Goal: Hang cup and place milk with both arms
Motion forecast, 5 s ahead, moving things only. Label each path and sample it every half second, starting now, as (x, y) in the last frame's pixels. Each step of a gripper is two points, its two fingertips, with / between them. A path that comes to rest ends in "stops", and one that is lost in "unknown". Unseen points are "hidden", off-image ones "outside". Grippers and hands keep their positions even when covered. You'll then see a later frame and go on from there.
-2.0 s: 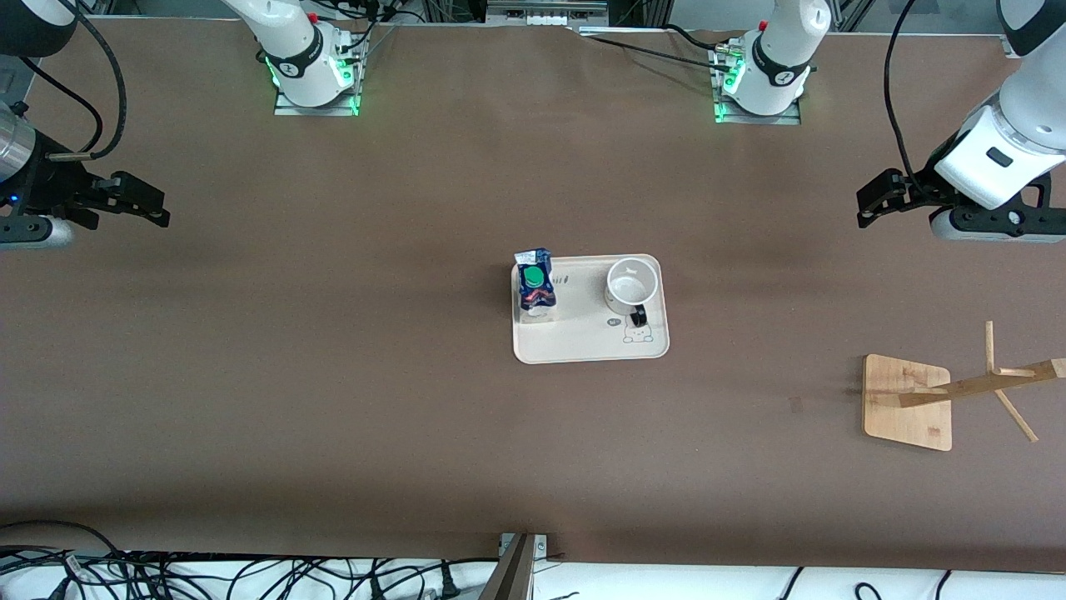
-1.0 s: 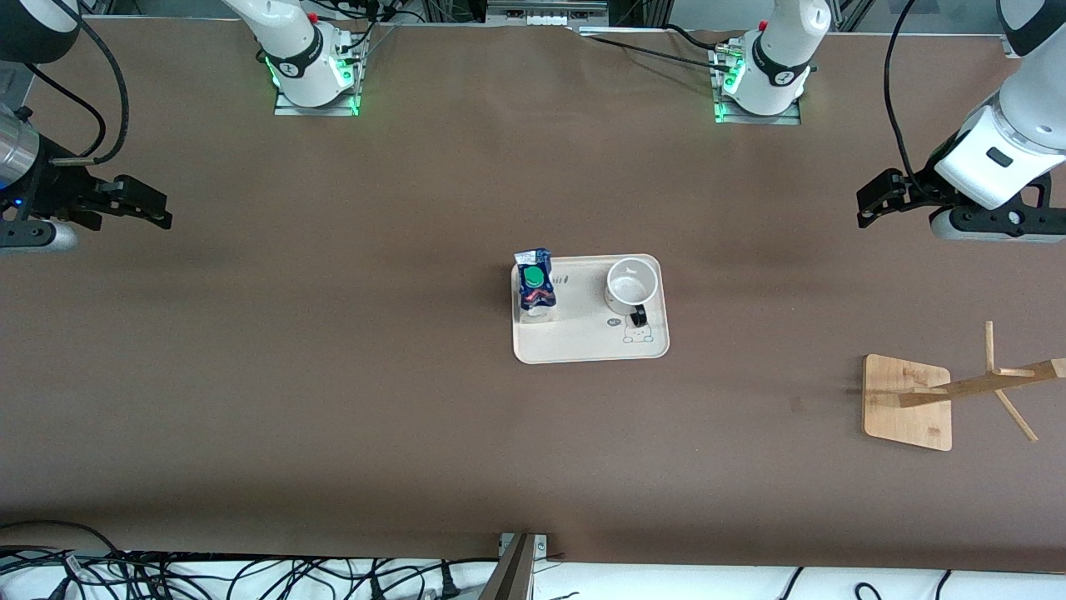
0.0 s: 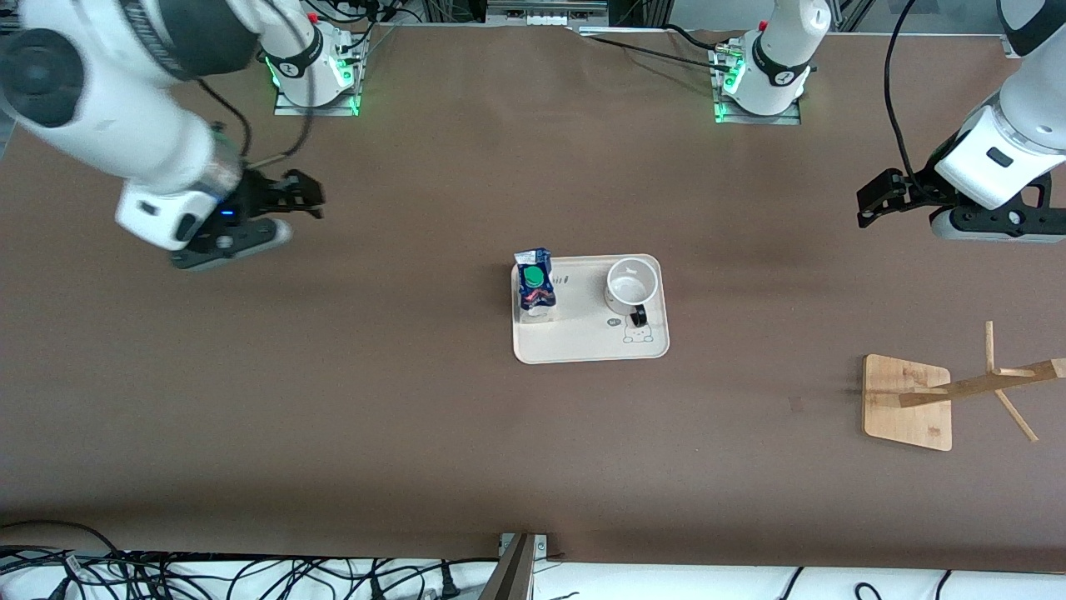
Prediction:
blue and white milk carton: (535, 285) (535, 285) (535, 285) (535, 285) (536, 289) (524, 302) (468, 323) (351, 340) (278, 328) (278, 310) (278, 308)
robot's left gripper: (862, 222)/(929, 224) (862, 221)/(928, 223) (862, 221)/(928, 223) (862, 221)/(928, 223) (862, 221)/(928, 223) (862, 221)/(928, 223) (862, 221)/(928, 223) (861, 219)/(928, 222) (853, 215)/(919, 218) (818, 220)/(883, 226) (762, 243)/(821, 233)
robot's right gripper: (257, 232)/(315, 214) (442, 235)/(496, 221) (500, 259)/(551, 244) (512, 268)/(559, 255) (516, 271)/(547, 262) (524, 273)/(539, 269) (466, 291)/(482, 287) (318, 331)/(334, 327) (247, 316)/(261, 314) (255, 301)/(270, 298) (244, 304)/(278, 299)

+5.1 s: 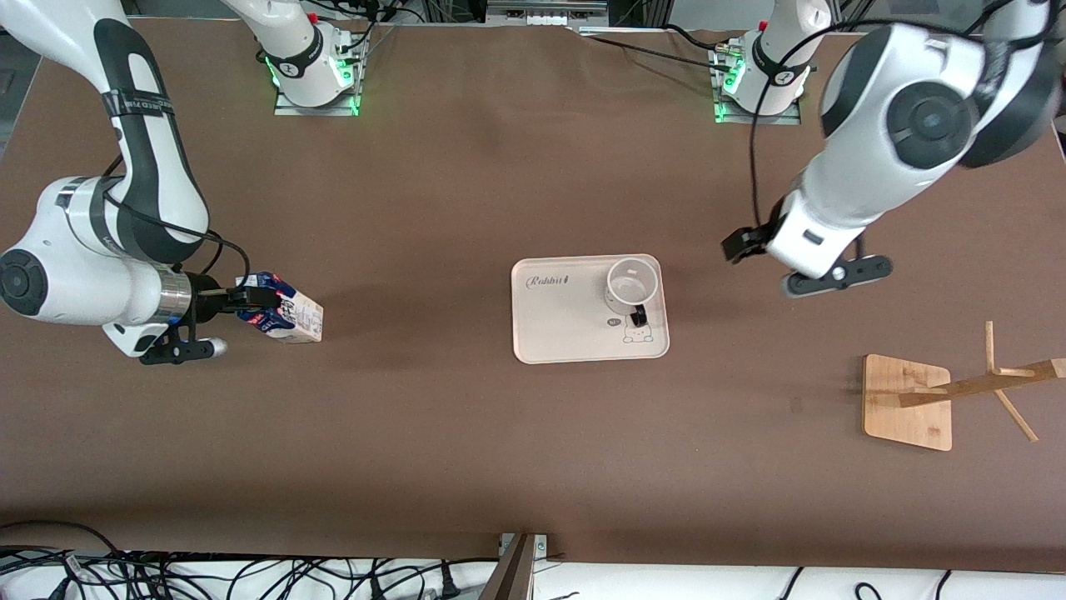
white smiley mug: (631, 287) (631, 287) (631, 287) hidden hidden hidden hidden hidden hidden (906, 324) (955, 317)
robot's left gripper: (738, 255)/(795, 243) (643, 290)/(691, 272) (605, 300)/(646, 281) (609, 303)/(638, 292) (618, 297)/(621, 296) (617, 305)/(620, 304) (651, 322)/(654, 321) (730, 350)/(733, 349) (815, 343)/(819, 342) (902, 322)/(907, 322) (946, 321)/(950, 320)
robot's right gripper: (236, 306)/(276, 301) (210, 322)/(256, 316) (140, 282)/(198, 272) (89, 221)/(155, 211) (87, 218)/(154, 210) (91, 226)/(157, 218) (107, 211)/(170, 204) stops

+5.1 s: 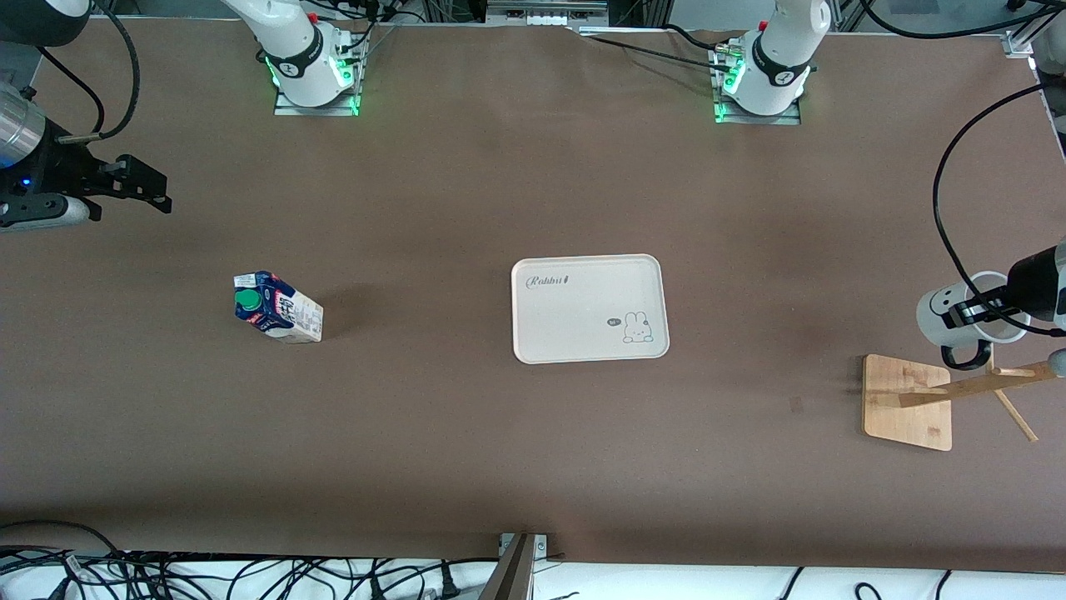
white smiley mug: (966, 315) (985, 317) (995, 328) (1009, 335) (998, 342) (986, 350) (976, 366) (976, 377) stops
robot's left gripper: (947, 322)/(951, 320) (965, 322)/(968, 321) (975, 336)/(979, 335) (992, 342)/(996, 340) (985, 345)/(988, 344) (980, 349)/(998, 340) (946, 342)/(1006, 332) (905, 320)/(973, 330) (879, 308)/(951, 323) (890, 272)/(963, 284) (894, 241)/(966, 251)

